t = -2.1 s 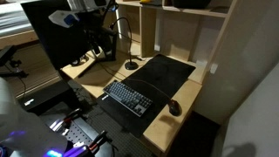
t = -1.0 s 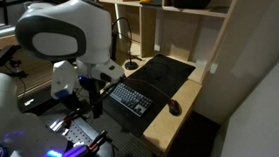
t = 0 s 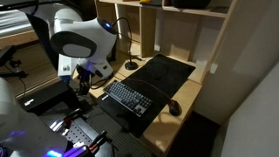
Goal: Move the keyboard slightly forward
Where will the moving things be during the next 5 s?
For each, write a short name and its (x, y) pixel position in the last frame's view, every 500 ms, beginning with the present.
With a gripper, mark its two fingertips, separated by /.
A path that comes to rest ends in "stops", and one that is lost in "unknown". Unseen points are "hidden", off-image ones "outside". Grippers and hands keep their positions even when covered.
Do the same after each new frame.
gripper: (82, 95)/(80, 80) (103, 92)/(104, 78) (103, 93)/(104, 80) (105, 99)/(107, 86) (107, 100)/(110, 88) (107, 102)/(110, 89) (110, 104)/(114, 92) (109, 105)/(114, 93) (107, 108)/(112, 96) (106, 107)/(112, 95) (115, 106)/(120, 94)

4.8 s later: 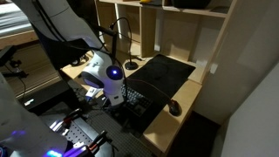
gripper: (106, 107)/(112, 95) (127, 104)/(132, 93) (136, 101)/(139, 89) (132, 100)/(131, 86) (130, 103)/(128, 89) (119, 106)/(111, 92) (103, 103)/(94, 88) (105, 100)/(97, 86) (117, 101)/(111, 89) (122, 103)/(117, 91) (123, 103)/(119, 92)

